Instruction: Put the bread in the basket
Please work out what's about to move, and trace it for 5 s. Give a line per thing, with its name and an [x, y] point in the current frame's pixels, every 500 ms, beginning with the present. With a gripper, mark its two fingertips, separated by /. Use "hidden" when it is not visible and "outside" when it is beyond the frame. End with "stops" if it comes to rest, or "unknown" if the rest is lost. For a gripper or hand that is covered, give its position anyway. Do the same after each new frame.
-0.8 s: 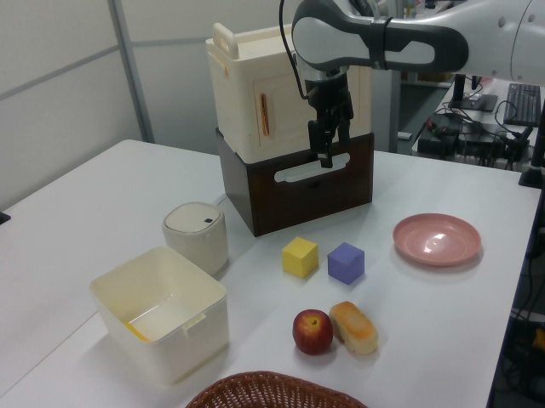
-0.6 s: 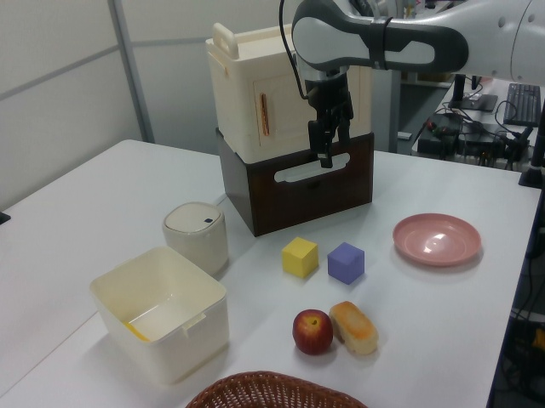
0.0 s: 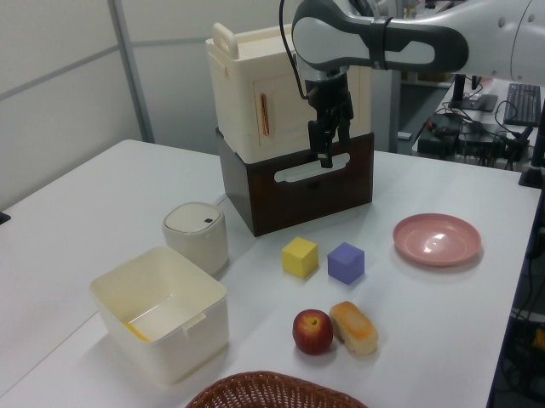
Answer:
gripper: [344, 145]/[328, 167] [345, 145]/[328, 166] [345, 144]/[329, 166] [345, 144]/[328, 166] [345, 144]/[328, 166] [343, 146]/[327, 168] [337, 154]/[324, 177] [331, 216]/[323, 240] [345, 262]/[340, 288] [352, 301]/[348, 328] [363, 312]/[361, 328]

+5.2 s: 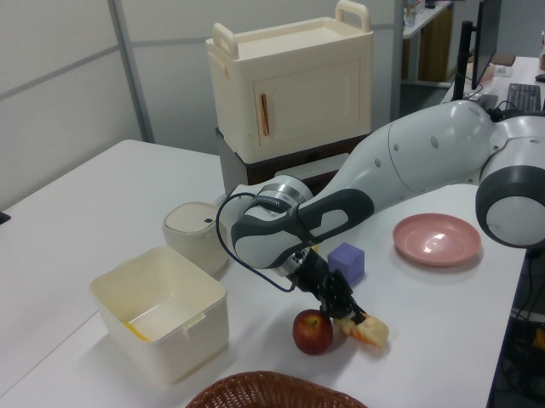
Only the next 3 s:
bread roll: [363, 328] [349, 296] [315, 291] [276, 352] [239, 403] [230, 405] [230, 405]
gripper: [364, 317]/[363, 322] [354, 288]/[353, 290] [321, 277]/[320, 279] [280, 335]/[279, 339] [274, 307]/[258, 341] [311, 205]/[293, 232] [334, 171]/[317, 193]

